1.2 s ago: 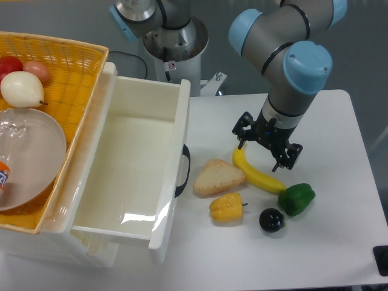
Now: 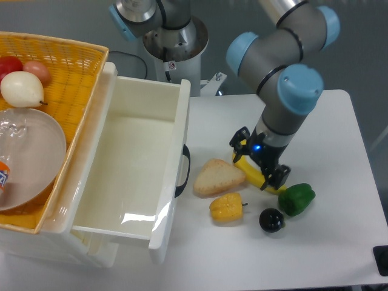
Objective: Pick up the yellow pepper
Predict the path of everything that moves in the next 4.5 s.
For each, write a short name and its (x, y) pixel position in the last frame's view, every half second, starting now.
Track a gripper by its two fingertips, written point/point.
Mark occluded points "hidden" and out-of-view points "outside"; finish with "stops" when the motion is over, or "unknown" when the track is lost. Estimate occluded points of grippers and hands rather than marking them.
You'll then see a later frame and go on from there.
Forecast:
yellow bell pepper: (227, 208) (227, 208) (227, 208) (227, 208) (227, 208) (227, 208) (227, 208) (227, 205) (231, 191) (224, 161)
gripper: (270, 182)/(242, 159) (246, 202)/(230, 172) (241, 211)/(227, 182) (241, 216)/(227, 187) (240, 218)/(226, 189) (238, 218)/(225, 190) (237, 217)/(225, 190) (232, 209)/(230, 205) (240, 192)/(237, 188) (234, 160)/(231, 156)

